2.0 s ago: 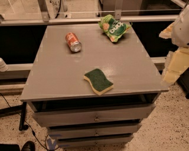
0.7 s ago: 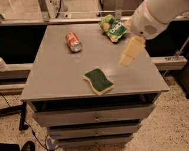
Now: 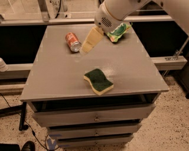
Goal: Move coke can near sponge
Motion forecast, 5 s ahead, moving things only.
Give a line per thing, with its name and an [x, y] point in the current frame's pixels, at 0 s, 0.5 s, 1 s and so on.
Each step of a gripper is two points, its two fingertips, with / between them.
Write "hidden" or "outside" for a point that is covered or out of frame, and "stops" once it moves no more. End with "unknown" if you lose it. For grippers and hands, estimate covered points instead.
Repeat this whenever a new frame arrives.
robot gripper: [82, 54]/[95, 20] [78, 52]/[93, 20] [69, 48]/[86, 19] [60, 45]/[78, 19] [53, 45]/[73, 21] [54, 48]/[73, 27] [57, 50]/[76, 31] [61, 51]/[78, 33] [65, 51]/[79, 35] [70, 51]/[79, 37] [74, 50]/[79, 39]

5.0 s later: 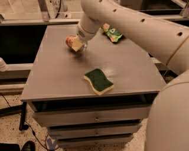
red coke can: [76, 43] [83, 45] [93, 54] [103, 64] [113, 73] [122, 81] [125, 84] [118, 74] [117, 73] [118, 74] [118, 75]
green and yellow sponge: [99, 82] [99, 82] [99, 82] [99, 83] [98, 85] [98, 88] stops
robot gripper: [74, 50]/[79, 39] [83, 53]/[87, 41] [94, 62]/[98, 50] [105, 73]/[110, 60] [115, 83]/[120, 69] [125, 92]/[131, 78] [128, 96]/[134, 81] [120, 85]/[126, 71] [120, 84]/[126, 70] [118, 86]/[128, 67] [117, 88]/[130, 63]

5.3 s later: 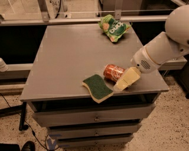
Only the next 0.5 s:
robot gripper: [116, 89]/[132, 60] [132, 82]/[147, 53]

